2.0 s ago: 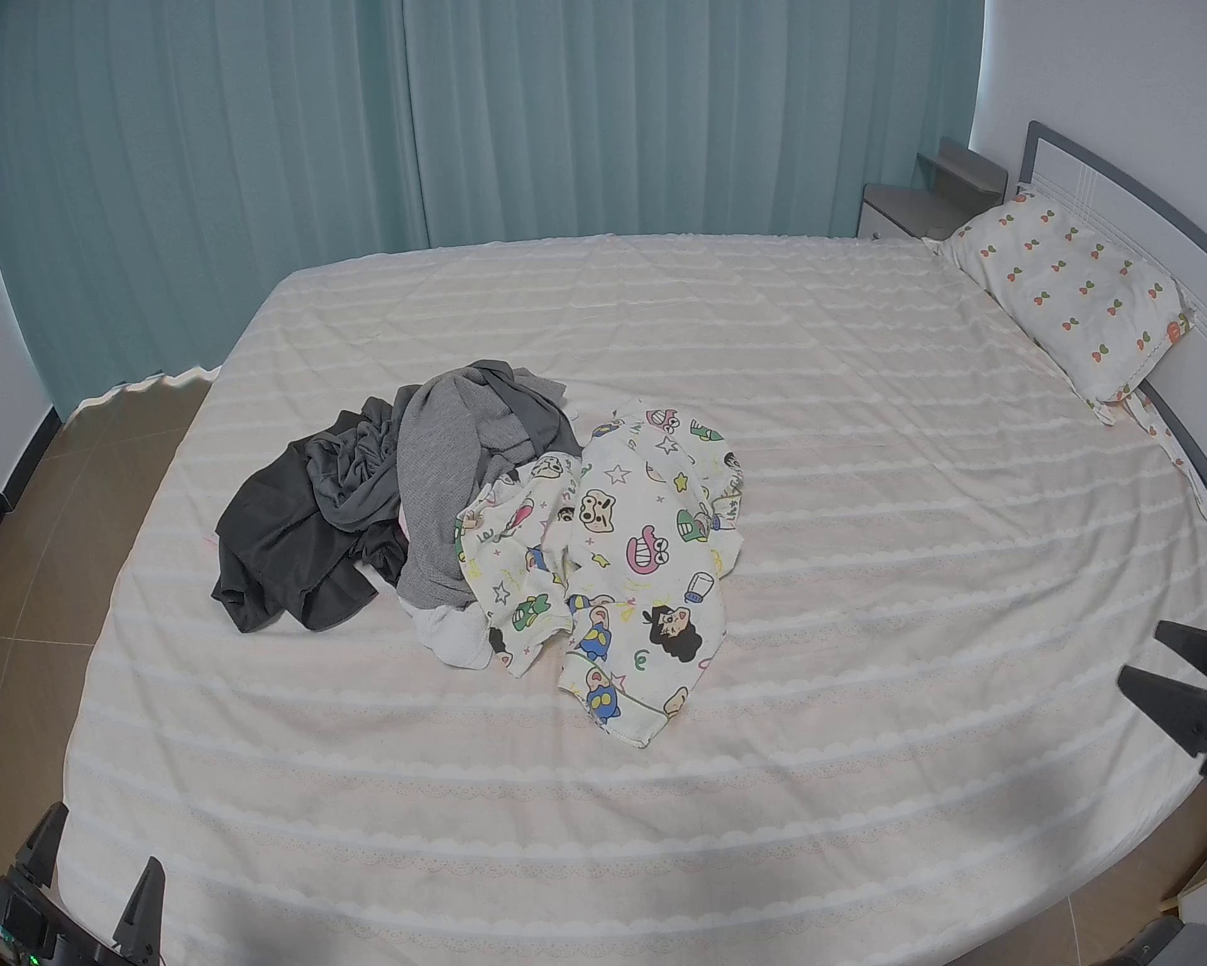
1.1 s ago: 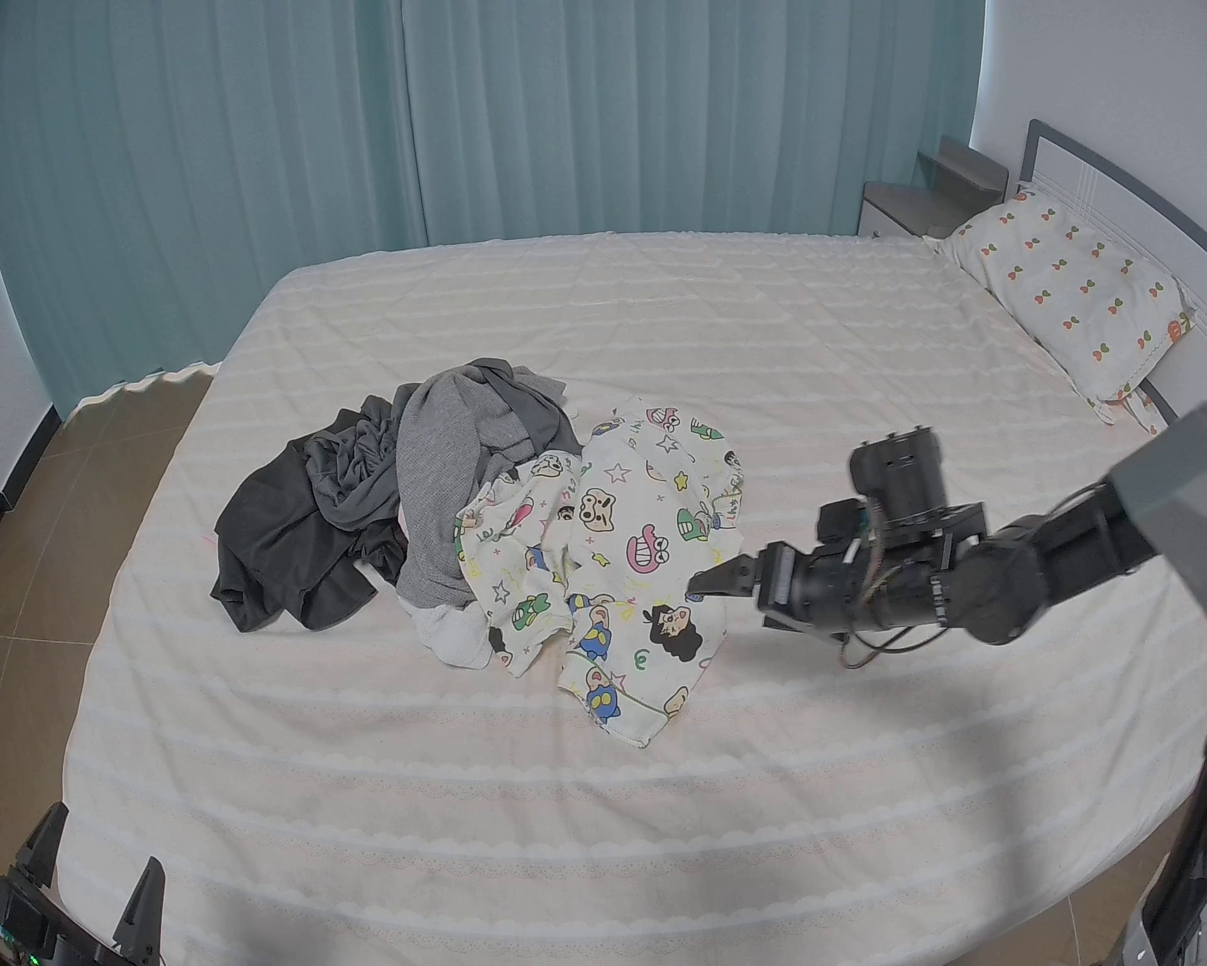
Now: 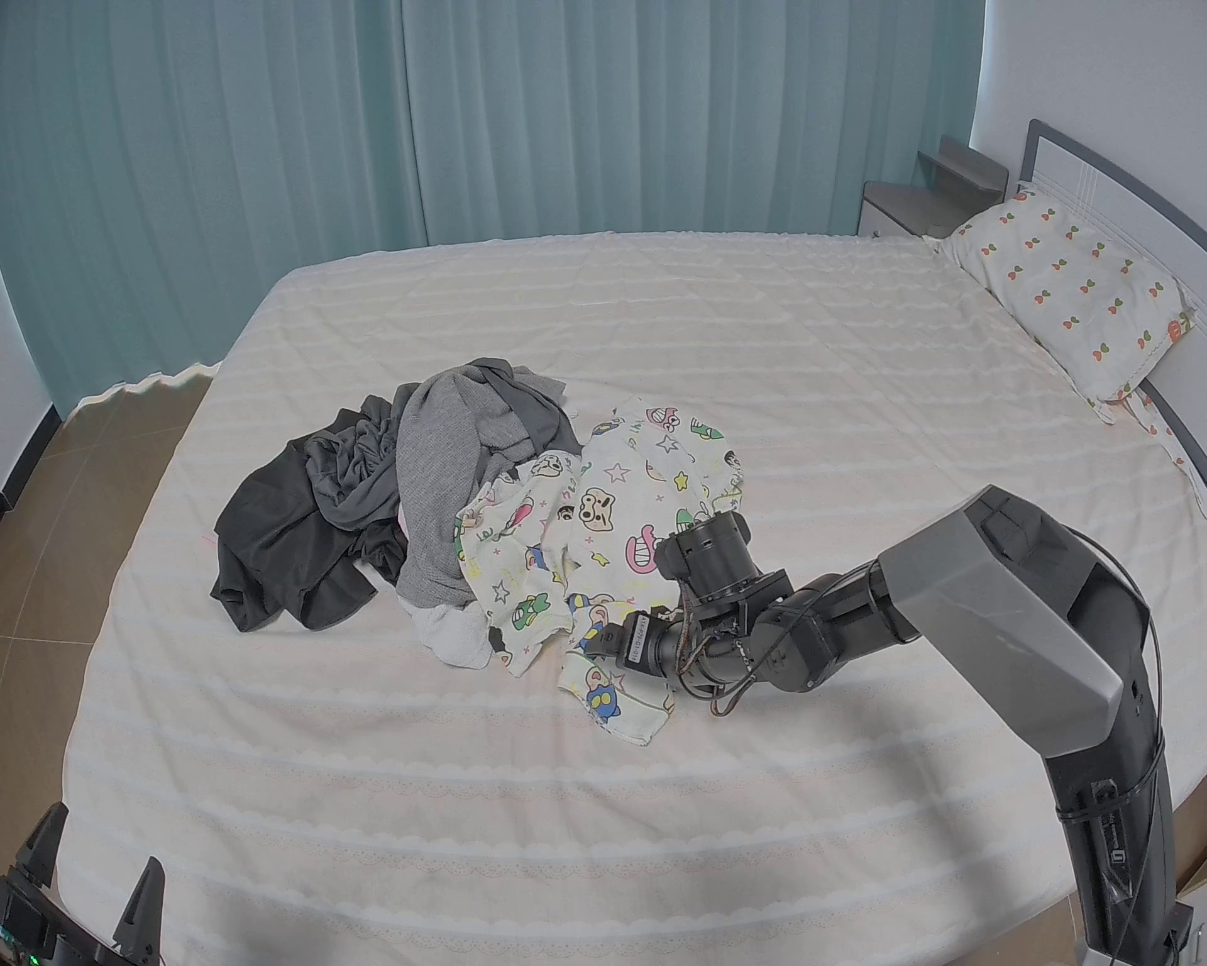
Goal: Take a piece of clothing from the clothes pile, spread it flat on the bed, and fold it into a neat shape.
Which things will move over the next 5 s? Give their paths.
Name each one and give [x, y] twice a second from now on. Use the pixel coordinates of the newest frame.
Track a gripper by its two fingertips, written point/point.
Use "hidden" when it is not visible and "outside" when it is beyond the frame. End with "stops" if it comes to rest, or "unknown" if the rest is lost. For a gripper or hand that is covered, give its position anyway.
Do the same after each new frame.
cartoon-print pajama shirt: [613, 555] [609, 555] [616, 568] [619, 580] [619, 585] [614, 587] [621, 577] [645, 578] [665, 565] [683, 546] [702, 528]
robot's left gripper: [65, 807]/[153, 859] [65, 807]/[153, 859] [65, 807]/[153, 859] [65, 807]/[153, 859] [65, 807]/[153, 859] [65, 807]/[153, 859] [65, 807]/[153, 859] [73, 804]/[169, 874] [12, 713]/[87, 806] [230, 699]/[309, 822] [491, 774]/[564, 881]
robot's right gripper: [594, 650]/[664, 673] [620, 667]/[624, 668] [652, 687]/[656, 689] [669, 744]/[704, 752] [599, 716]/[685, 734] [636, 754]/[640, 755] [677, 690]/[681, 691] [756, 531]/[758, 533] [777, 395]/[778, 399] [757, 324]/[759, 329] [703, 220]/[705, 228]

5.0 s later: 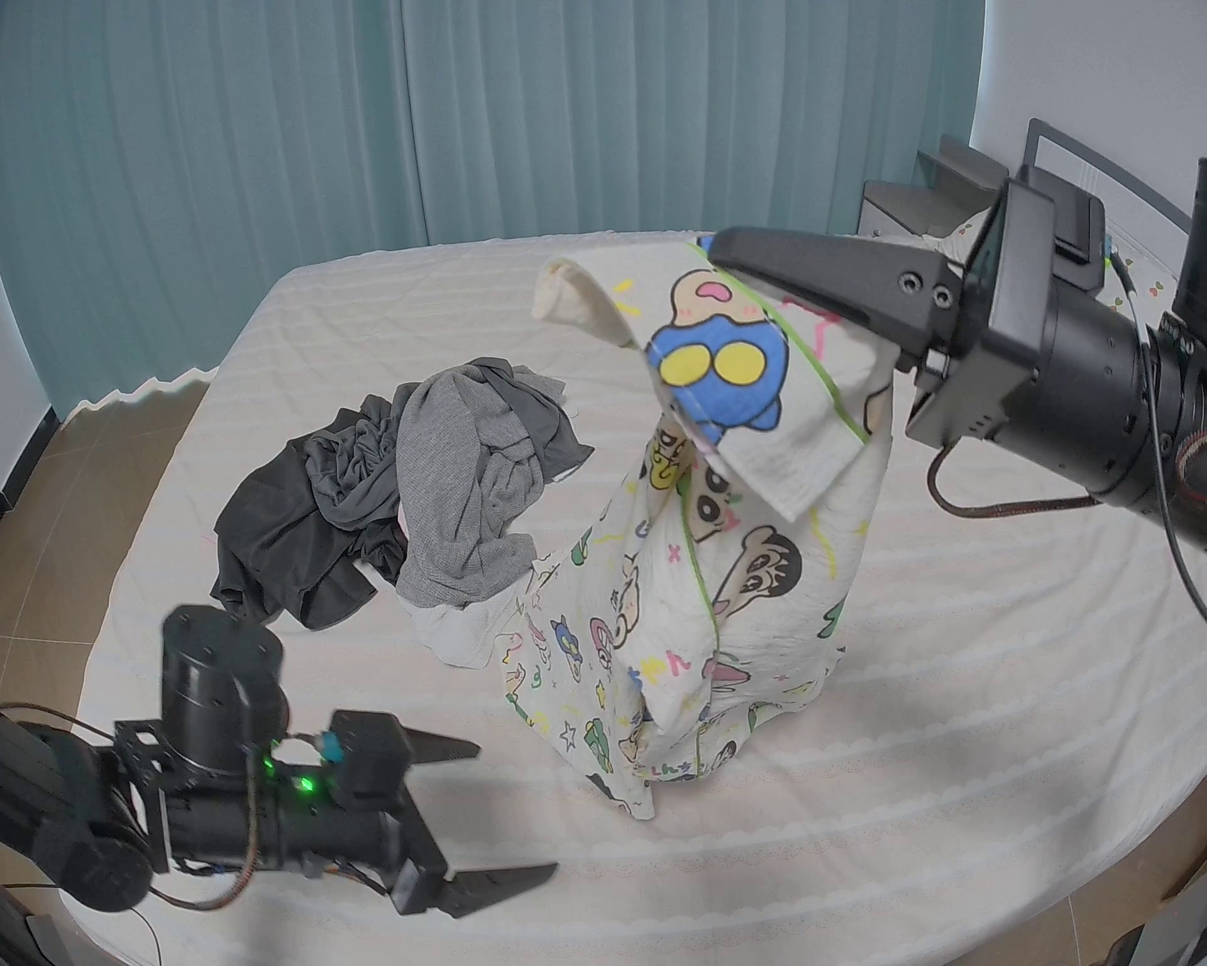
cartoon-print pajama shirt: [702, 528] [665, 488] [662, 478] [665, 469] [669, 460] [690, 469] [737, 501] [689, 479] [641, 457] [632, 472] [637, 504]
robot's left gripper: [491, 774]/[564, 881] [494, 814]/[589, 896] [516, 772]/[639, 823] [508, 764]/[631, 798] [514, 711]/[633, 733] [500, 701]/[581, 715] [470, 597]/[475, 597] [309, 426]/[314, 425] [131, 274]/[135, 271] [118, 334]/[122, 331] [114, 358]/[118, 355]
robot's right gripper: [703, 220]/[705, 228] [632, 153]/[635, 162] [632, 141]/[636, 149] [639, 124]/[642, 133] [642, 115]/[645, 124] [680, 119]/[682, 128] [860, 247]/[861, 253] [1017, 293]/[1018, 297] [1119, 199]/[1118, 203] [1131, 266]/[1129, 270] [1161, 249]/[1158, 253]

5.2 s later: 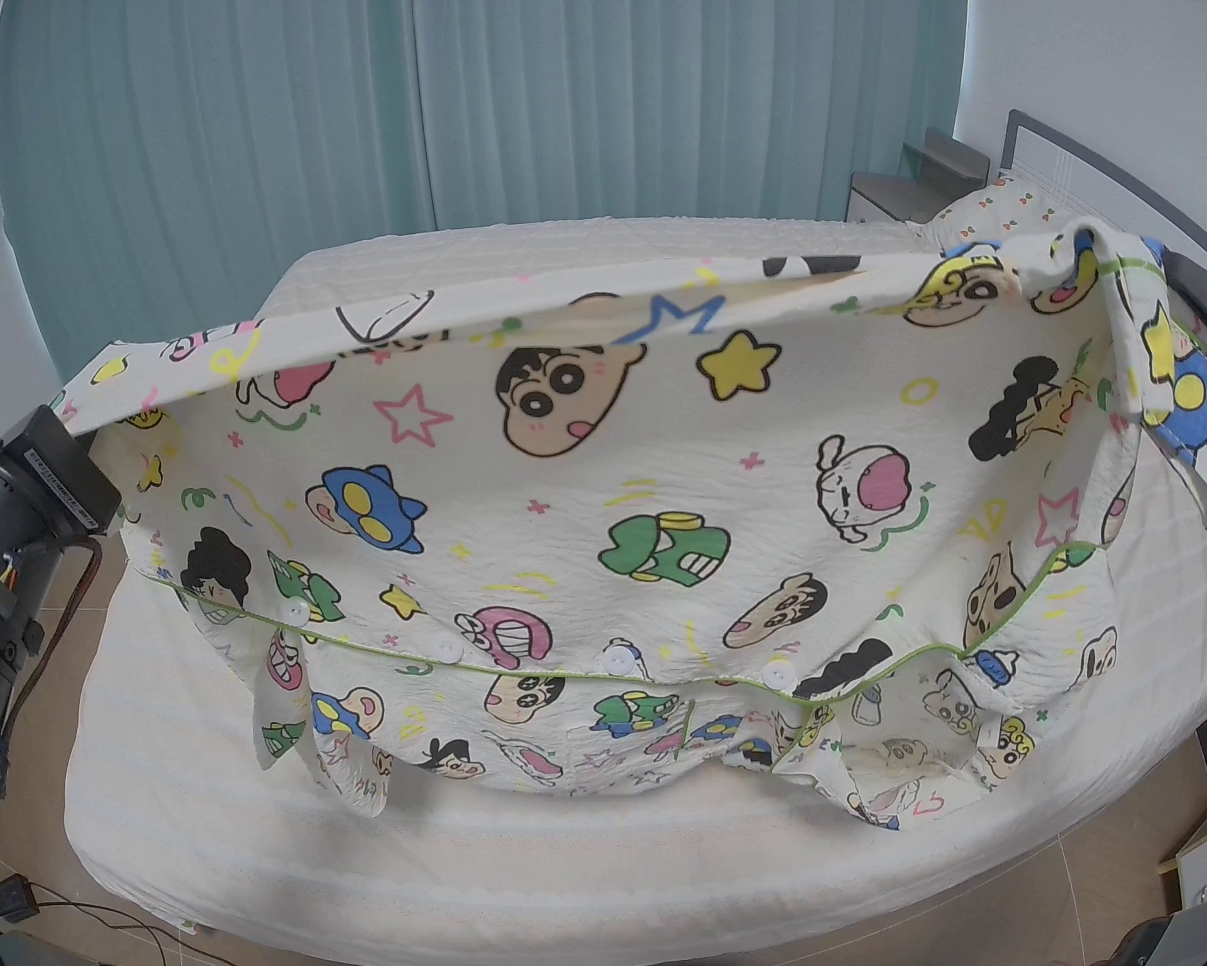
cartoon-print pajama shirt: [641, 519] [641, 513] [645, 494] [647, 490] [650, 486] [651, 487] [648, 480] [640, 473] [640, 522] [660, 623] [679, 670]
robot's left gripper: [114, 354]/[118, 351] [115, 355]/[120, 352] [113, 344]/[117, 341] [109, 336]/[113, 333] [110, 344]/[114, 342] [111, 354]/[116, 352] [101, 356]/[105, 353] [82, 350]/[86, 347] [83, 457]/[87, 456] [124, 529]/[129, 529] [227, 560]/[232, 560]
robot's right gripper: [1166, 253]/[1162, 257] [1170, 247]/[1167, 251] [1173, 208]/[1170, 213] [1155, 196]/[1152, 201] [1141, 176]/[1138, 180] [1137, 162]/[1135, 167] [1155, 179]/[1152, 184] [1182, 163]/[1179, 168] [1204, 192]/[1200, 196] [1123, 322]/[1120, 326] [1045, 357]/[1044, 360]

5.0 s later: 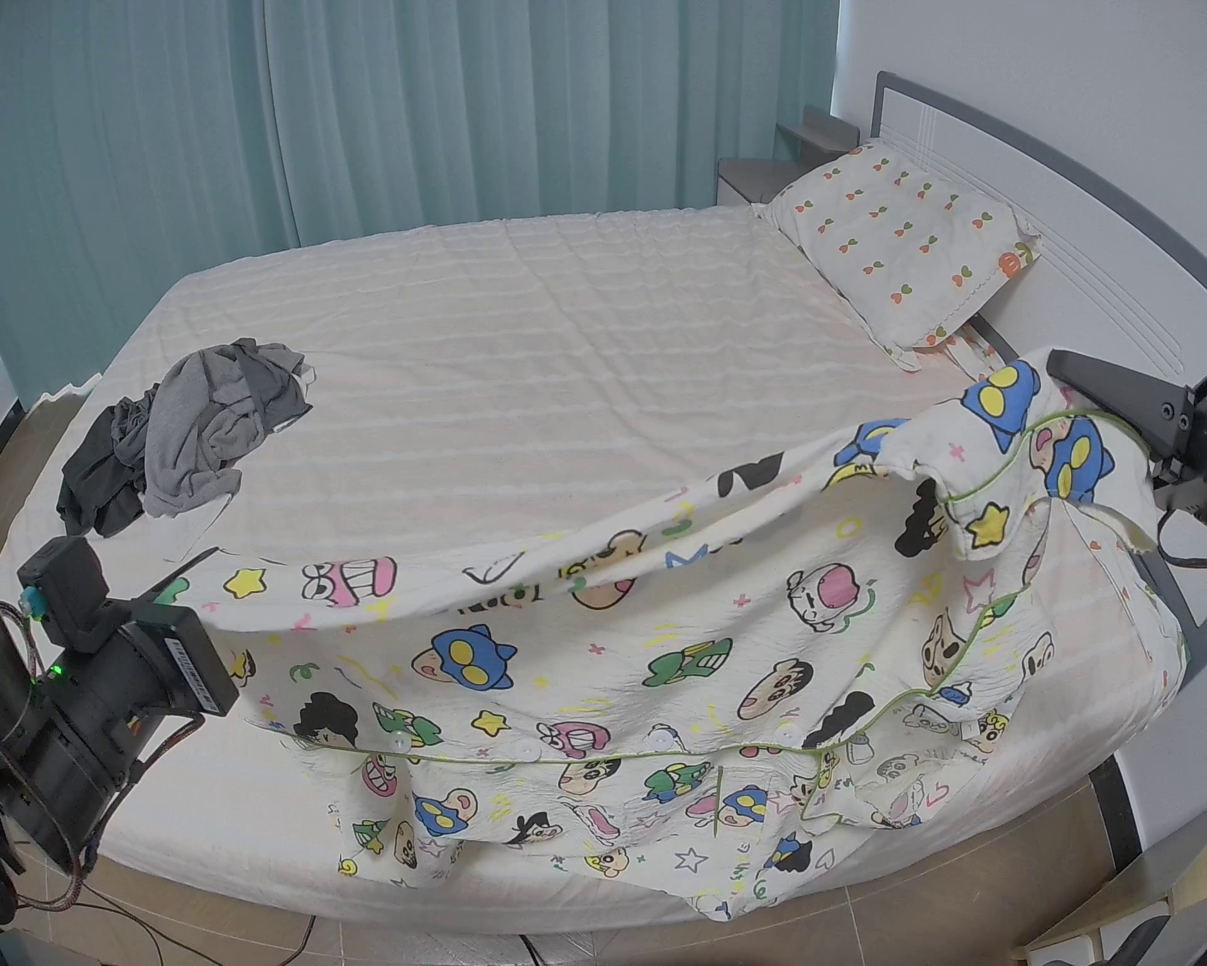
cartoon-print pajama shirt: [679, 670] [670, 692] [661, 713] [649, 732] [635, 741] [629, 743] stops
robot's left gripper: [227, 560]/[232, 560] [313, 544]/[318, 543] [353, 573]/[358, 572] [387, 583]/[391, 582] [417, 582]/[421, 581] [366, 589]/[435, 555] [326, 583]/[391, 544] [311, 561]/[375, 520] [275, 576]/[336, 525] [271, 713]/[312, 640] [266, 714]/[306, 641]
robot's right gripper: [1045, 357]/[1044, 360] [952, 384]/[953, 386] [912, 427]/[913, 429] [868, 460]/[870, 462] [819, 483]/[821, 485] [812, 439]/[830, 499] [847, 400]/[846, 476] [862, 505]/[881, 567] [909, 607]/[934, 649] [901, 655]/[920, 689] [879, 677]/[897, 703]

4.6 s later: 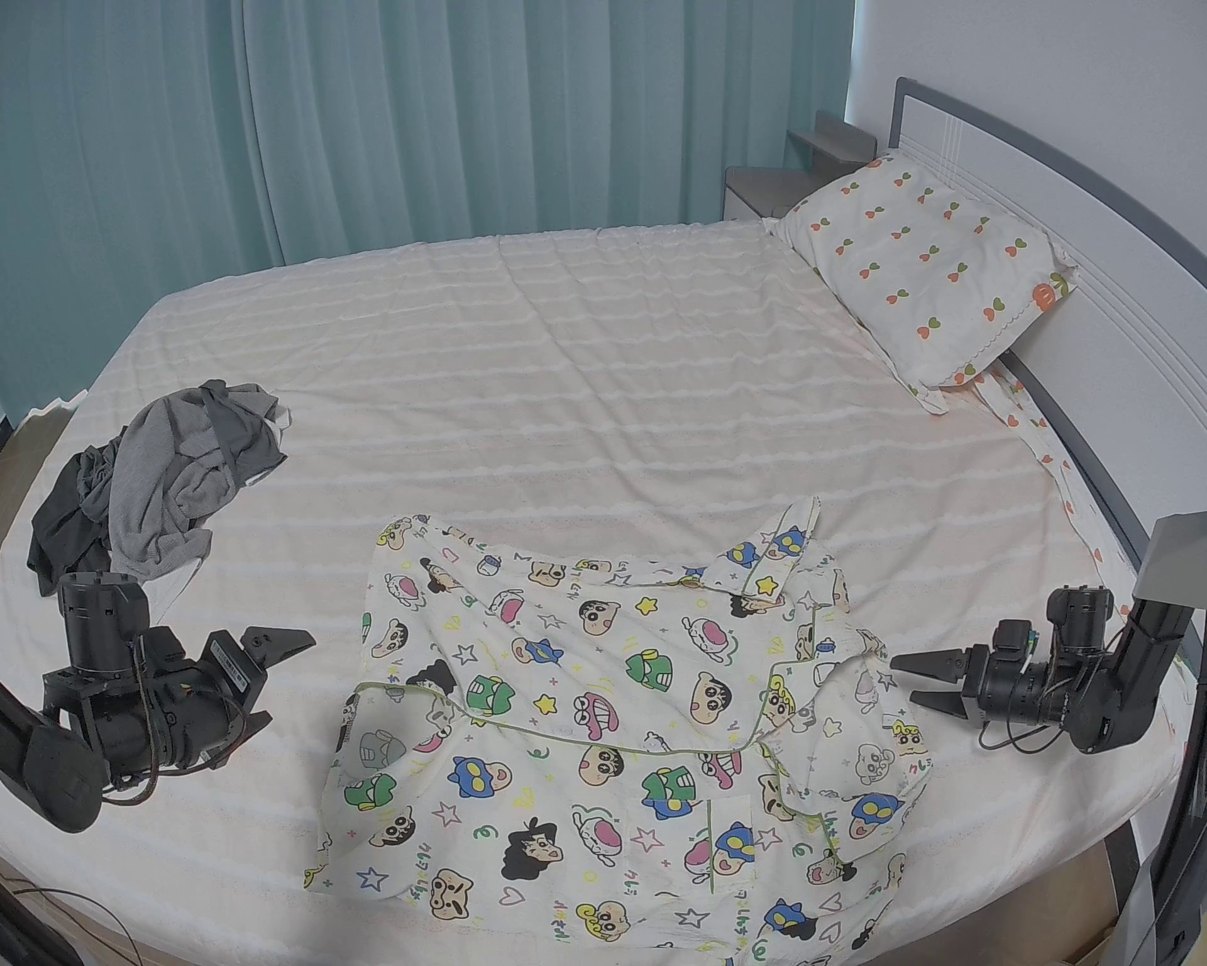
cartoon-print pajama shirt: [622, 745] [622, 745] [623, 745] [628, 743] [628, 743] [628, 743] [632, 741] [649, 736] stops
robot's left gripper: [268, 715]/[308, 641] [266, 714]/[306, 641] [265, 715]/[305, 642] [266, 719]/[306, 646] [266, 720]/[307, 648] [268, 723]/[309, 651] [265, 724]/[307, 652] [264, 724]/[306, 653] [304, 772]/[356, 709] [328, 825]/[388, 772] [350, 792]/[407, 739]
robot's right gripper: [889, 665]/[910, 697] [884, 685]/[895, 699] [908, 682]/[909, 683] [944, 667]/[945, 668] [934, 668]/[946, 684] [906, 681]/[926, 702] [927, 687]/[928, 688] [956, 665]/[957, 666] [968, 652]/[972, 657] [957, 644]/[983, 669] [956, 646]/[982, 670]

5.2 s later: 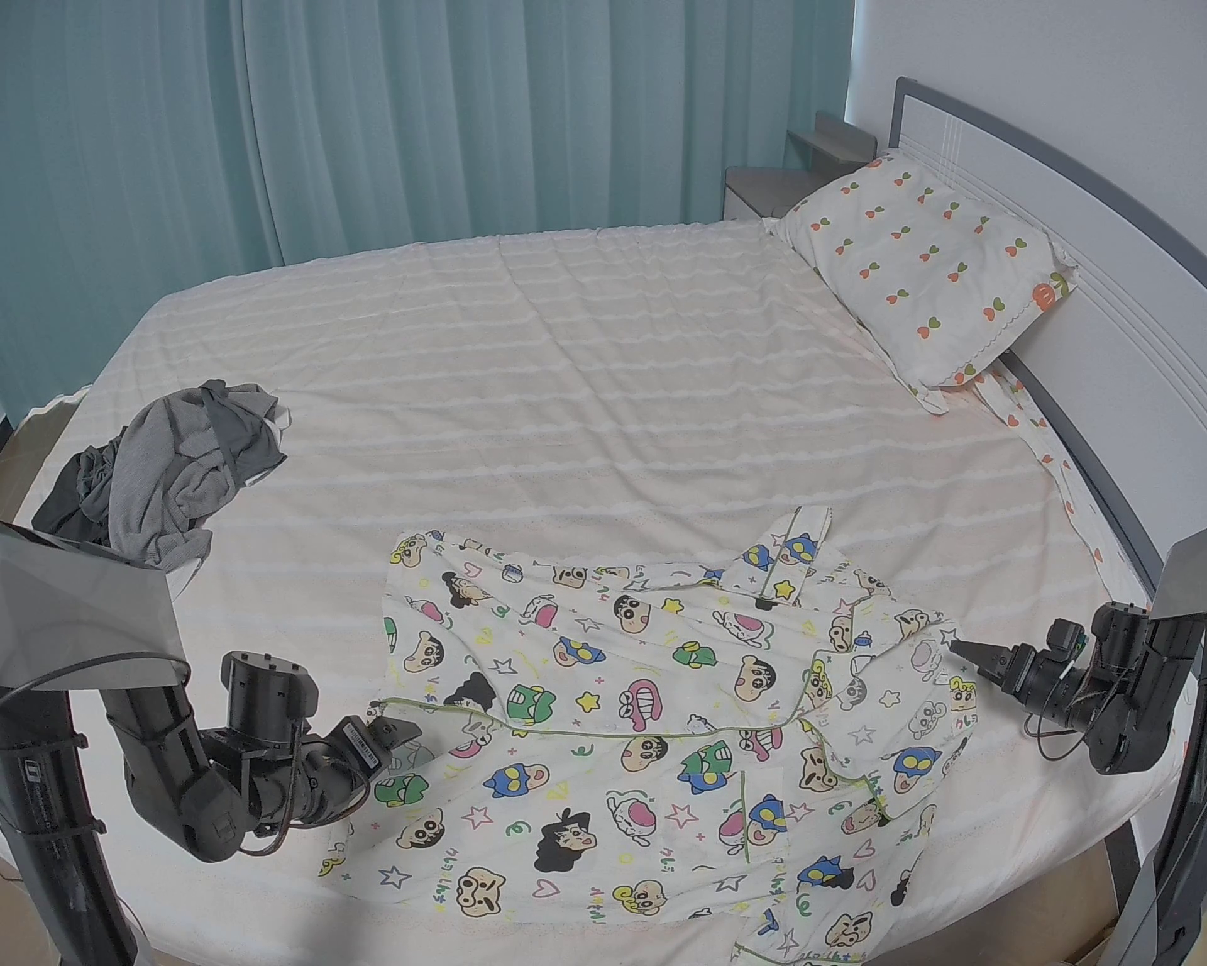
robot's left gripper: [359, 783]/[415, 729] [377, 764]/[380, 762] [359, 733]/[361, 730] [349, 789]/[393, 743] [367, 794]/[417, 745] [379, 774]/[382, 772] [366, 718]/[369, 716] [354, 715]/[356, 713] [323, 751]/[378, 702] [309, 730]/[355, 673] [319, 736]/[357, 674]
robot's right gripper: [955, 646]/[981, 670] [950, 649]/[977, 671] [950, 650]/[976, 673] [949, 651]/[976, 674] [949, 651]/[976, 674] [949, 651]/[976, 674] [949, 651]/[976, 673] [949, 651]/[976, 674] [952, 646]/[979, 669] [991, 566]/[1016, 595] [872, 473]/[901, 526]

